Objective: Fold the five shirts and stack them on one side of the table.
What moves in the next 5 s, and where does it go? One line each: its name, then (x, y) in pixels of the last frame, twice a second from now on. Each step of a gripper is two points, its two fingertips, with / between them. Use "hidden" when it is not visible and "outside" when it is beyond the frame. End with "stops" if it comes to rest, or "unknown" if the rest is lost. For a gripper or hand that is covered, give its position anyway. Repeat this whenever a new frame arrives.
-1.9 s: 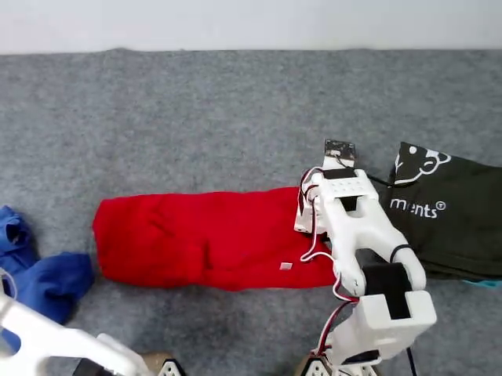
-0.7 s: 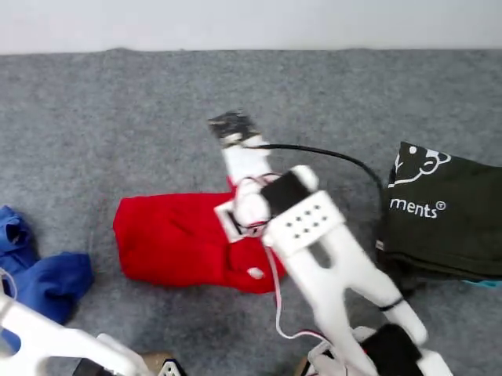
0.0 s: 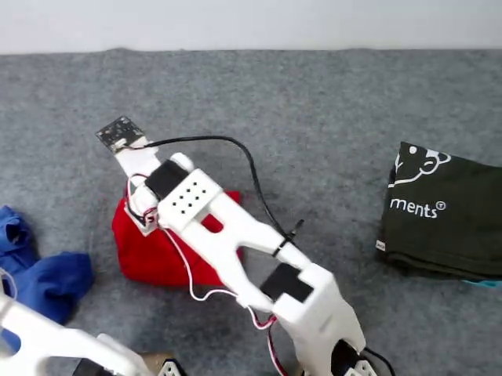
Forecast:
right gripper: (151, 217)/(156, 213) (146, 214)/(152, 210) (139, 220)/(144, 215) (126, 240)/(132, 233) (129, 244)/(136, 235) (166, 248)/(173, 242) (142, 256)/(149, 248) (136, 247)/(143, 239) (124, 245)/(131, 237) (155, 200)/(171, 188) (175, 203)/(195, 190)

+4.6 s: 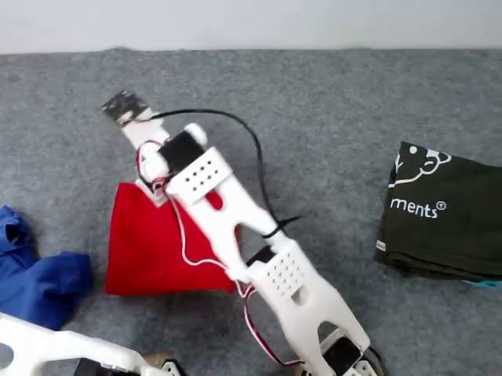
red shirt: (173, 239) (173, 239) (173, 239) (181, 238) (217, 234) (272, 209) (264, 201) stops
right gripper: (163, 189)/(182, 176) (179, 206)/(199, 194) (194, 223)/(216, 211) (214, 235)/(235, 223) (251, 222)/(265, 211) (302, 186)/(304, 172) (290, 168)/(297, 154) (285, 158)/(304, 151) (275, 172)/(311, 170) (269, 193)/(318, 197) (275, 195)/(322, 212)

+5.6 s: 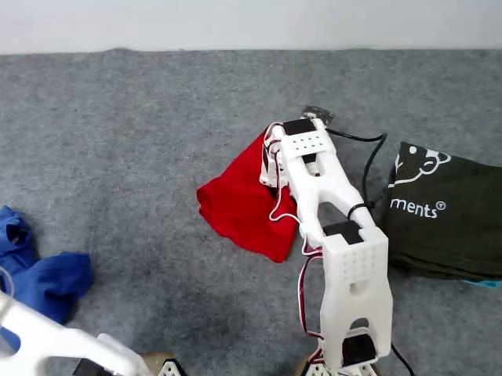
red shirt: (267, 197) (271, 216) (351, 170) (414, 174) (442, 199) (448, 205) stops
blue shirt: (33, 280) (33, 280) (33, 280) (33, 280) (33, 280) (33, 280) (33, 280) (33, 280) (35, 279) (38, 278) (52, 246)
left gripper: outside outside outside outside outside outside outside outside outside (33, 274)/(56, 280) (51, 229)/(59, 231)
right gripper: (284, 196)/(306, 204) (300, 197)/(308, 197) (376, 164)/(384, 163) (440, 172)/(447, 170) (476, 192)/(483, 190) (483, 195)/(495, 192) (484, 213)/(500, 208) (476, 204)/(496, 201) (441, 221)/(461, 220) (398, 248)/(419, 248) (397, 251)/(418, 251)

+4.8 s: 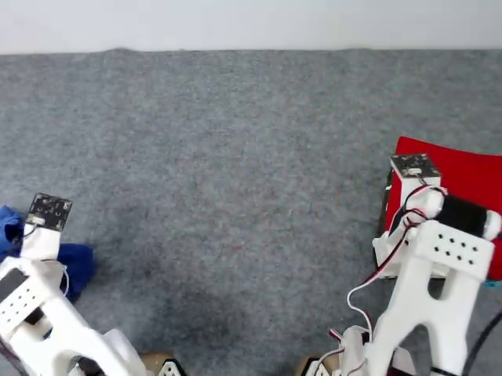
blue shirt: (36, 275) (77, 202) (231, 161) (203, 189) (174, 218) (168, 224) (167, 224) (166, 224) (176, 224) (185, 224) (205, 227)
left gripper: (38, 268)/(45, 270) (72, 171)/(79, 173) (184, 102)/(191, 107) (118, 155)/(132, 159) (51, 209)/(74, 211) (31, 222)/(55, 223) (24, 225)/(46, 225) (16, 229)/(36, 227) (21, 227)/(41, 226) (25, 226)/(45, 225) (28, 219)/(48, 218)
right gripper: (397, 251)/(417, 251) (398, 251)/(418, 251) (395, 255)/(416, 253) (352, 253)/(372, 246) (309, 251)/(328, 239) (285, 243)/(302, 232) (266, 234)/(281, 225) (247, 225)/(260, 217) (266, 204)/(277, 198) (285, 184)/(293, 180) (303, 158)/(317, 151)

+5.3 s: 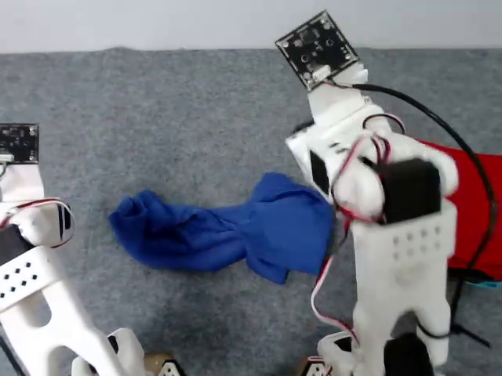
blue shirt: (227, 231) (227, 231) (227, 231) (227, 231) (227, 231) (226, 231) (220, 226) (275, 218) (272, 224) (268, 230) (269, 233)
left gripper: (27, 209)/(49, 209) (27, 208)/(48, 208) (27, 207)/(48, 207) (28, 207)/(48, 207) (31, 211)/(50, 211) (32, 213)/(52, 213) (32, 213)/(52, 213) (38, 205)/(58, 205) (89, 218)/(108, 226) (140, 231)/(157, 246) (182, 246)/(198, 267)
right gripper: (314, 137)/(337, 125) (307, 184)/(330, 171) (300, 231)/(322, 216) (296, 267)/(316, 252) (299, 261)/(313, 251) (295, 256)/(300, 252) (295, 172)/(300, 166) (310, 130)/(316, 125) (298, 135)/(304, 130) (286, 140)/(292, 134) (289, 138)/(295, 133)

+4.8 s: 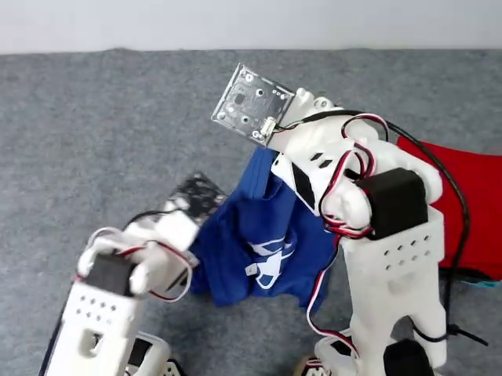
blue shirt: (267, 233) (273, 233) (271, 233) (271, 233) (271, 233) (272, 232) (255, 210) (239, 157) (263, 161) (267, 219) (247, 223)
left gripper: (171, 239)/(187, 258) (198, 256)/(215, 279) (196, 264)/(212, 286) (197, 274)/(206, 289) (198, 280)/(202, 286) (174, 229)/(179, 235) (102, 155)/(108, 158) (0, 112)/(5, 112) (0, 129)/(2, 128) (0, 167)/(3, 165) (2, 147)/(13, 152)
right gripper: (278, 143)/(285, 137) (304, 132)/(311, 126) (310, 132)/(316, 126) (309, 129)/(315, 124) (309, 129)/(315, 124) (309, 129)/(315, 124) (333, 105)/(341, 99) (409, 60)/(424, 52) (469, 61)/(496, 56) (500, 137)/(500, 135) (457, 113)/(475, 106)

